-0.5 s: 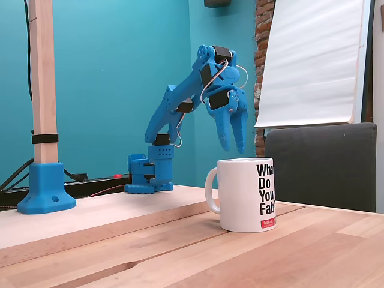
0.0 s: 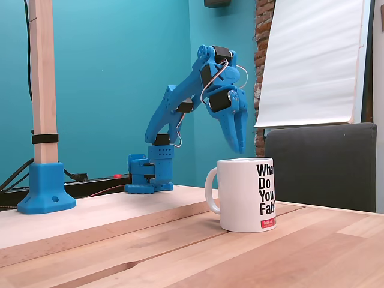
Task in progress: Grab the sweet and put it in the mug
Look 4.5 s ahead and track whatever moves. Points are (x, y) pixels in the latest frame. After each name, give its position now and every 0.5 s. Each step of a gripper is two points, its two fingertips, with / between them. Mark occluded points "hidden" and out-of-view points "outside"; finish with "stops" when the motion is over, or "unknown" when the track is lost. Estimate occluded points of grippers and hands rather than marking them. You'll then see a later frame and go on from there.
blue robot gripper: (238, 152)/(242, 153) (233, 146)/(236, 147) (229, 141)/(231, 141) (213, 170)/(215, 170) (206, 189)/(209, 188) stops

